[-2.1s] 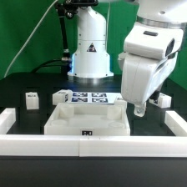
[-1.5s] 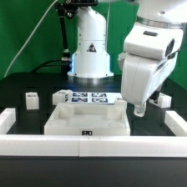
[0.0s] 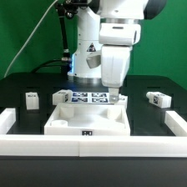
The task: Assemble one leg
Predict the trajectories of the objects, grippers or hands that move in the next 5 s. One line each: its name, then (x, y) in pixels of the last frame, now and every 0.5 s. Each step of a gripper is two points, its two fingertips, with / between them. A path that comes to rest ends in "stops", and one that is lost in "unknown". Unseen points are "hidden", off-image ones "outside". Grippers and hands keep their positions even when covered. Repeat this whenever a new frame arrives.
white square tabletop: (89, 122) (89, 122) (89, 122) (89, 122) (87, 121) (87, 121) (91, 122) (107, 123) (127, 124) (140, 126) (140, 126)
gripper: (114, 102)/(117, 94) (92, 103)/(96, 95) (94, 111)/(96, 103) (94, 117)/(97, 109) (95, 114)/(96, 111) (95, 113)/(95, 112) (98, 114)/(98, 113) (104, 114)/(104, 113) (125, 116)/(125, 115) (135, 118)/(135, 117) (137, 121)/(133, 115)

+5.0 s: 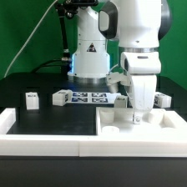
gripper: (137, 121)/(133, 115) (137, 123)/(133, 113) (140, 105)/(137, 98) (143, 97)/(141, 90) (143, 97)/(154, 92) (160, 94)/(180, 91) (160, 96)/(179, 93) (154, 100)/(173, 97) (153, 101)/(172, 98) (153, 104)/(171, 100) (158, 103)/(166, 101)

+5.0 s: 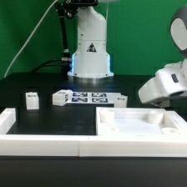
white table leg with markers: (159, 99) (158, 91) (157, 79) (157, 79) (154, 82) (152, 84) (154, 83) (162, 83) (165, 87) (167, 95) (168, 100)
gripper: (158, 103)/(166, 101) (157, 100)/(166, 98) (154, 74)/(163, 72) (155, 81)/(165, 79) (154, 81)/(164, 79) (150, 75)/(161, 74) (147, 76)/(159, 75) (158, 77)/(172, 76) (160, 81)/(173, 80) (160, 89)/(173, 89) (163, 89)/(177, 88)

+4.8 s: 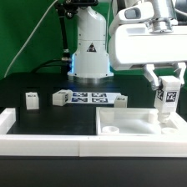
white table leg with markers: (167, 98) (170, 103) (173, 107) (172, 113) stops
gripper: (161, 89)/(175, 88) (167, 91)/(181, 90) (166, 98)/(180, 97) (165, 103)/(179, 102) (162, 105)/(179, 103) (156, 106)/(185, 103) (157, 96)/(185, 93) (157, 97)/(185, 92) (159, 96)/outside (155, 102)/(185, 97) (155, 102)/(183, 97)

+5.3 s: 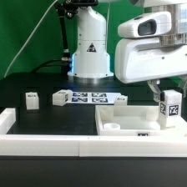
gripper: (161, 101)/(178, 98) (162, 100)/(177, 99) (163, 100)/(178, 101) (167, 100)/(177, 102) (162, 98)/(185, 103) (157, 101)/outside (158, 104)/outside (164, 104)/(183, 103) (166, 103)/(181, 103) (164, 103)/(179, 105) (169, 103)/(177, 106)

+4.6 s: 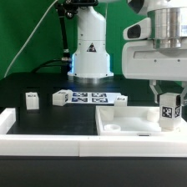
gripper: (164, 103)/(178, 105) (169, 103)/(177, 106) (165, 102)/(183, 107) (160, 103)/outside (159, 105)/outside (159, 105)/outside (166, 105)/(182, 105) (165, 105)/(181, 107) (168, 105)/(179, 108) (171, 104)/(180, 109) (165, 102)/outside

